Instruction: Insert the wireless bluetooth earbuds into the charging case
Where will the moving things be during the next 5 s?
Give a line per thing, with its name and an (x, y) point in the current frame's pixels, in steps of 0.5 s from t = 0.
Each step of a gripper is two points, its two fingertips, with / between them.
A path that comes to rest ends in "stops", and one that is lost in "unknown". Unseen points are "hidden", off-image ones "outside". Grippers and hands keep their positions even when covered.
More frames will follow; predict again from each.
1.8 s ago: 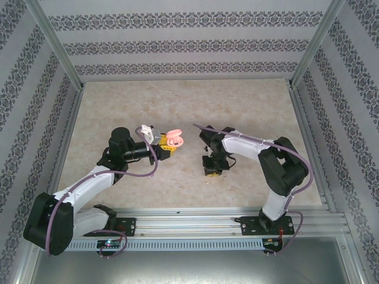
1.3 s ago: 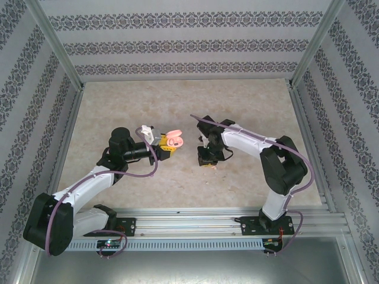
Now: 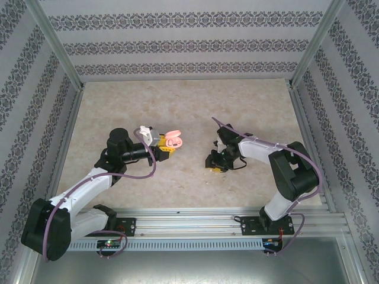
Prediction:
peach-pink earbud: (211, 170) (205, 170) (205, 170) (205, 171) (205, 172) (205, 170) hidden hidden hidden (179, 146) (179, 145)
robot's right gripper: (207, 168)/(213, 170) (205, 165)/(210, 167) (201, 163)/(208, 163) (200, 168)/(206, 168) (202, 169)/(207, 169) (201, 169)/(206, 169) (201, 169)/(206, 169) (202, 168)/(205, 167) (199, 143)/(201, 143) (182, 145)/(183, 145) (180, 142)/(181, 142)

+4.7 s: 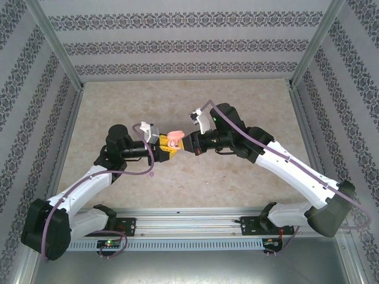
peach-pink charging case: (175, 140) (175, 140) (176, 140) (176, 141) (176, 140) (177, 139) (179, 135) (180, 131) (181, 126) (182, 123) (185, 122)
robot's left gripper: (176, 143)/(177, 149) (176, 144)/(177, 150) (176, 144)/(177, 151) (176, 144)/(177, 151) (177, 144)/(177, 150) (177, 143)/(178, 149) (179, 137)/(180, 143) (180, 132)/(181, 138) (181, 126)/(182, 131) (179, 121)/(183, 135) (164, 116)/(177, 132)
robot's right gripper: (181, 144)/(182, 143) (180, 143)/(180, 142) (180, 143)/(181, 142) (178, 143)/(183, 141) (179, 142)/(185, 139) (185, 125)/(192, 124) (178, 123)/(186, 124) (180, 127)/(187, 130) (179, 122)/(181, 126) (178, 119)/(180, 123) (190, 116)/(192, 120)

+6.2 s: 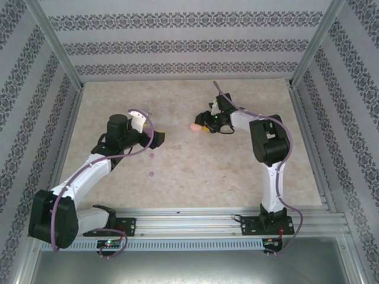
purple charging case: hidden (149, 132) (149, 132) (149, 132) hidden hidden hidden hidden (185, 138) (186, 135) (184, 132)
robot's left gripper: (147, 123)/(164, 132) (146, 116)/(160, 122) (145, 119)/(156, 124) (127, 132)/(136, 128) (127, 134)/(135, 128) (129, 134)/(136, 128) (130, 133)/(138, 126) (147, 129)/(156, 126) (172, 137)/(179, 134) (184, 136)/(188, 133) (186, 129)/(188, 127)
robot's right gripper: (196, 123)/(202, 127) (203, 121)/(211, 124) (190, 138)/(199, 138) (155, 127)/(164, 124) (144, 132)/(154, 125) (147, 137)/(155, 130) (156, 141)/(161, 136) (176, 139)/(182, 135) (185, 143)/(191, 139) (184, 141)/(190, 138) (182, 137)/(191, 132)

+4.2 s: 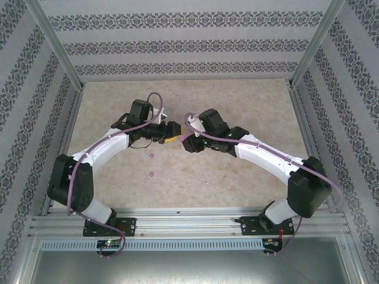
purple charging case: (185, 138) (186, 134) (182, 131) (180, 124) (178, 116) (180, 115) (183, 114) (191, 114) (192, 119) (188, 122) (182, 124)
robot's left gripper: (177, 137)/(184, 133) (185, 133)/(188, 131) (183, 128)/(185, 126) (176, 119)/(178, 116) (177, 113)/(178, 110) (180, 111)/(181, 108) (180, 110)/(181, 107) (168, 106)/(173, 108) (171, 117)/(175, 133) (175, 120)/(176, 135) (179, 120)/(181, 132)
robot's right gripper: (185, 143)/(191, 139) (183, 140)/(189, 136) (183, 133)/(194, 129) (195, 120)/(206, 124) (186, 112)/(192, 119) (183, 110)/(186, 116) (184, 111)/(185, 114) (198, 112)/(198, 115) (196, 118)/(197, 121) (192, 121)/(193, 124) (186, 123)/(187, 125)

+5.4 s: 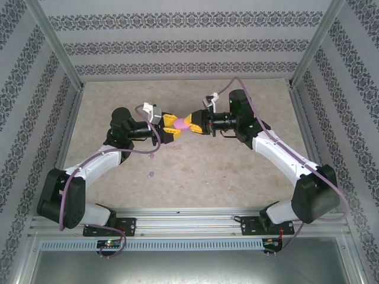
purple charging case: (181, 124) (182, 123) (182, 126) (180, 129) (180, 131) (179, 131) (178, 129) (174, 124) (171, 120) (159, 117) (150, 118)
robot's left gripper: (180, 122)/(181, 131) (180, 123)/(181, 129) (180, 126)/(180, 131) (179, 129)/(178, 135) (178, 131)/(177, 137) (178, 132)/(177, 138) (178, 133)/(177, 139) (178, 131)/(178, 137) (169, 123)/(169, 127) (157, 122)/(159, 126) (148, 123)/(151, 127)
robot's right gripper: (185, 123)/(186, 125) (184, 120)/(187, 126) (194, 119)/(200, 116) (185, 140)/(193, 126) (181, 139)/(186, 128) (179, 137)/(182, 129) (184, 122)/(189, 116) (183, 119)/(190, 115) (188, 119)/(197, 119) (183, 140)/(191, 142) (162, 161)/(167, 163)

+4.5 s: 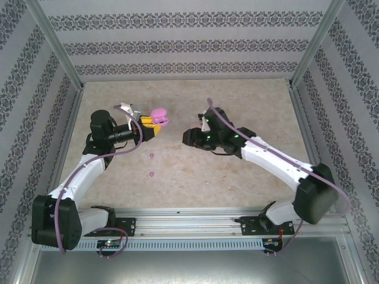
purple charging case: (159, 117) (150, 118) (146, 116) (145, 117) (144, 117) (148, 119) (162, 127) (172, 134) (174, 136) stops
purple earbud: (152, 174) (152, 174) (152, 174) (151, 175) (151, 175) (162, 176) hidden hidden hidden hidden hidden
robot's left gripper: (157, 122)/(159, 126) (148, 123)/(151, 127) (145, 121)/(148, 124) (144, 121)/(148, 125) (143, 122)/(147, 125) (146, 123)/(150, 127) (159, 131)/(162, 135) (171, 139)/(173, 144) stops
robot's right gripper: (184, 139)/(191, 142) (162, 161)/(167, 163) (150, 169)/(155, 170) (150, 172)/(155, 173) (150, 173)/(154, 174) (161, 174)/(163, 174) (186, 147)/(188, 148) (184, 141)/(185, 142) (178, 139)/(179, 139) (175, 139)/(177, 139) (174, 139)/(176, 139)

